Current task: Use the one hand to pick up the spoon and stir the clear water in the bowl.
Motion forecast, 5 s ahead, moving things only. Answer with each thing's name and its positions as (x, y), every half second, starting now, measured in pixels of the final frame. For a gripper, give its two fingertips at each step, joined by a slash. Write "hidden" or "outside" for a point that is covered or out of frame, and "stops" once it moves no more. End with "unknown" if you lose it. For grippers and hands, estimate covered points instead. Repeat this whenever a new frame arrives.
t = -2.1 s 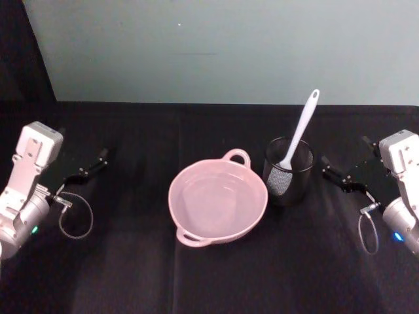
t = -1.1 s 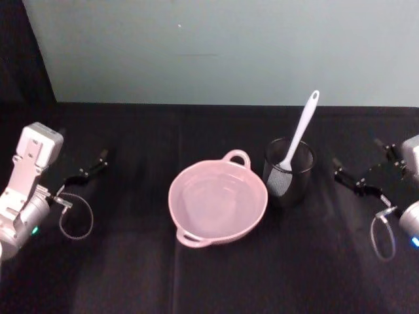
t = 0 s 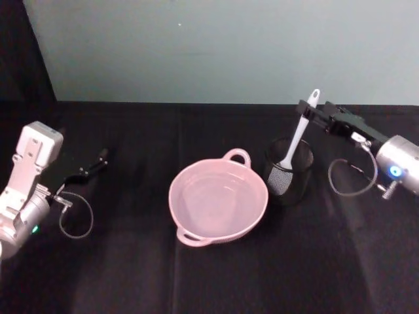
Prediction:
white silicone spoon: (293, 145) (293, 145) (293, 145) (293, 145) (295, 139) (302, 110) (282, 121) (255, 142) (229, 163) (210, 173) (218, 152)
robot's right gripper: (299, 106)/(324, 106) (286, 103)/(309, 105) (288, 102)/(308, 104) (294, 102)/(303, 103) (298, 103)/(302, 103) (300, 71)/(304, 69) (268, 43)/(272, 40) (225, 97)/(228, 93) (224, 138)/(227, 133) (195, 146)/(198, 141) (213, 115)/(217, 111)

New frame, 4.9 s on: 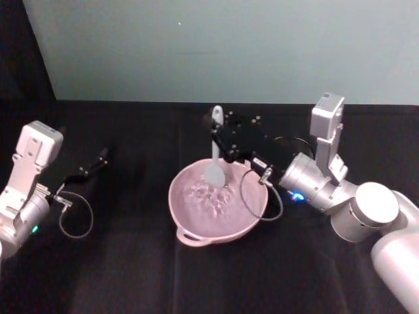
white silicone spoon: (215, 149) (233, 163) (198, 173) (219, 148) (229, 176) (198, 172) (226, 153) (221, 178) (204, 162) (227, 155) (218, 169)
robot's right gripper: (206, 119)/(209, 115) (223, 135)/(227, 131) (191, 143)/(194, 138) (206, 116)/(210, 112) (218, 145)/(221, 140) (187, 139)/(191, 135) (222, 115)/(227, 111) (210, 150)/(214, 146) (190, 125)/(194, 121) (231, 113)/(235, 110) (200, 145)/(204, 140)

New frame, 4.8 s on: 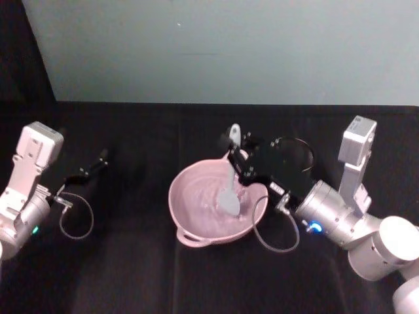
white silicone spoon: (231, 173) (198, 164) (197, 164) (196, 164) (195, 164) (204, 169) (214, 175) (219, 173) (224, 169) (229, 166) (204, 168)
robot's right gripper: (220, 139)/(224, 135) (189, 128)/(193, 124) (224, 104)/(228, 101) (208, 141)/(212, 137) (180, 130)/(184, 126) (218, 107)/(223, 104) (207, 140)/(211, 136) (177, 130)/(181, 126) (209, 108)/(213, 105) (216, 129)/(220, 125) (180, 138)/(184, 134)

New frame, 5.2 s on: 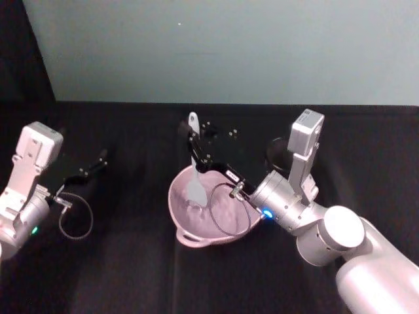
white silicone spoon: (195, 162) (225, 144) (225, 163) (204, 163) (219, 146) (228, 164) (202, 175) (223, 150) (243, 154) (250, 157) (256, 150)
robot's right gripper: (182, 125)/(186, 121) (212, 107)/(216, 104) (216, 126)/(220, 123) (186, 131)/(190, 127) (205, 107)/(210, 104) (214, 127)/(218, 123) (181, 138)/(185, 135) (204, 112)/(209, 109) (226, 115)/(231, 111) (239, 124)/(243, 120) (251, 129)/(254, 124)

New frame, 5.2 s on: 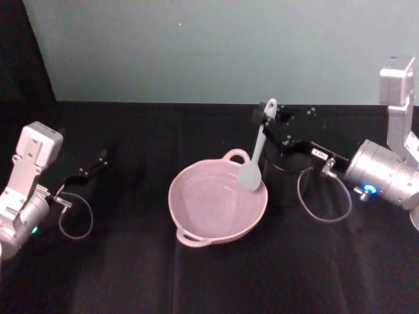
white silicone spoon: (258, 148) (285, 128) (312, 108) (306, 126) (300, 144) (299, 149) stops
robot's right gripper: (255, 113)/(259, 109) (292, 67)/(296, 65) (327, 64)/(330, 64) (317, 90)/(319, 90) (308, 105)/(311, 105) (306, 110)/(309, 110) (301, 109)/(311, 108) (297, 110)/(315, 108) (299, 122)/(325, 113) (326, 124)/(356, 110) (361, 129)/(398, 117)

